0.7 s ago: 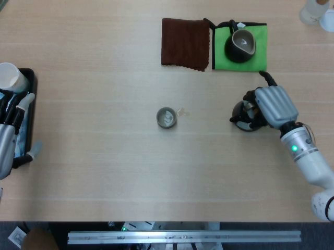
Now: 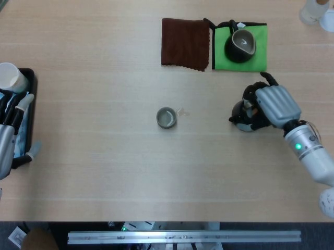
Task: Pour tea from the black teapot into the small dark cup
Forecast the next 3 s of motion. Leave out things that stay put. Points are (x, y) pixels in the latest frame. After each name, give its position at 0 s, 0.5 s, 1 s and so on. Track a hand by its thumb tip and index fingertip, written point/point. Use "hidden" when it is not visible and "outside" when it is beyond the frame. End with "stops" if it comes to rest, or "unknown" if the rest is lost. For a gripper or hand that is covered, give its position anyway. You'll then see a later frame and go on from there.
left robot hand: (39, 143)/(32, 96) (36, 143)/(30, 96) (32, 141)/(25, 94) (26, 141)/(18, 94) (25, 143)/(17, 96) (28, 147)/(22, 99) (27, 147)/(21, 99)
right robot hand: (238, 126)/(250, 115) (242, 123)/(253, 109) (249, 121)/(248, 85) (273, 117)/(267, 65) (301, 116)/(299, 60) outside outside

